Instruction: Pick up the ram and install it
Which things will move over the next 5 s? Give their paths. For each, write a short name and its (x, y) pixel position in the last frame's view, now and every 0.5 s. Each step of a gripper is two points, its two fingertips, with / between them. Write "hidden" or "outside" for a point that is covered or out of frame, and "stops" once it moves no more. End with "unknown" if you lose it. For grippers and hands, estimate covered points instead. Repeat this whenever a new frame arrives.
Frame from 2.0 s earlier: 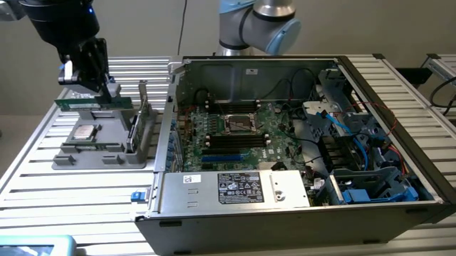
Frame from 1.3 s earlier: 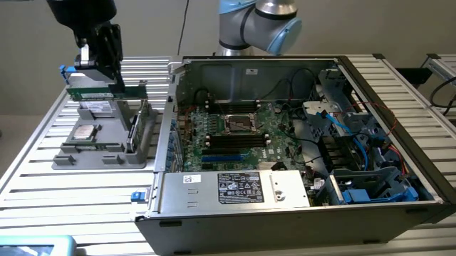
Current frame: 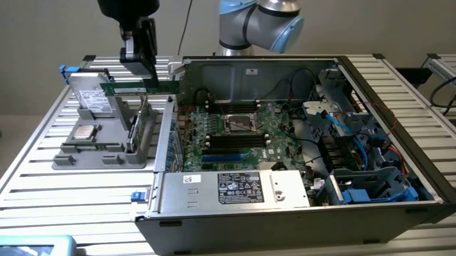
green RAM stick: (140, 88) (153, 88) (166, 88) (179, 88) (193, 89) (206, 89) (218, 88) (229, 87) (239, 89) stops
gripper: (153, 86)/(153, 87) (167, 86)/(167, 87) (180, 86)/(180, 86) (193, 86)/(193, 87) (206, 87)/(206, 87) (219, 87)/(219, 88) (230, 86)/(231, 86) (241, 85)/(241, 86) (250, 87)/(250, 88) stops

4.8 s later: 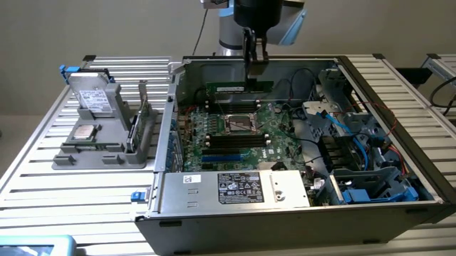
green RAM stick: (239, 87) (239, 88) (238, 88) (238, 89) (238, 92) (237, 94) (238, 98) (238, 102) (239, 106) (239, 109) (239, 112)
gripper: (250, 85)/(250, 86) (249, 84)/(249, 84) (248, 84)/(248, 85) (247, 87)/(248, 87) (247, 90)/(247, 90) (247, 92)/(247, 93) (248, 95)/(248, 96) (248, 100)/(248, 101) (248, 104)/(248, 104) (248, 107)/(248, 108) (248, 110)/(248, 111)

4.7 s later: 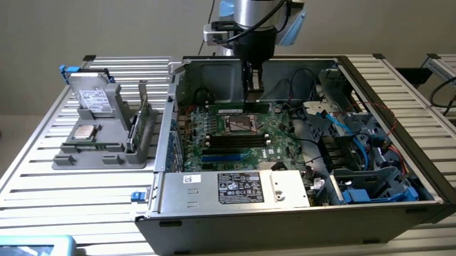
green RAM stick: (239, 110) (239, 113) (239, 115) (239, 116) (239, 117) (239, 119) (239, 121) (239, 123) (239, 124) stops
gripper: (248, 108)/(248, 109) (248, 111)/(248, 112) (248, 114)/(248, 114) (248, 114)/(248, 114) (248, 116)/(248, 117) (248, 118)/(248, 118) (248, 119)/(248, 120) (248, 121)/(248, 122) (248, 123)/(248, 123) (248, 125)/(248, 125) (247, 127)/(248, 127)

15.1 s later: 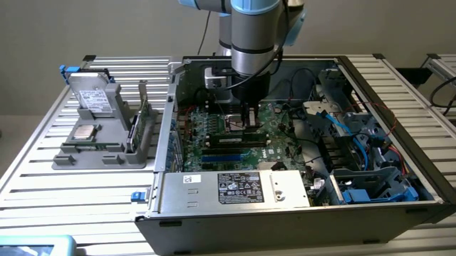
gripper: (246, 137)/(247, 138) (246, 138)/(247, 138) (246, 136)/(247, 139) (249, 134)/(249, 137) (253, 131)/(253, 135) (257, 130)/(258, 133) stops

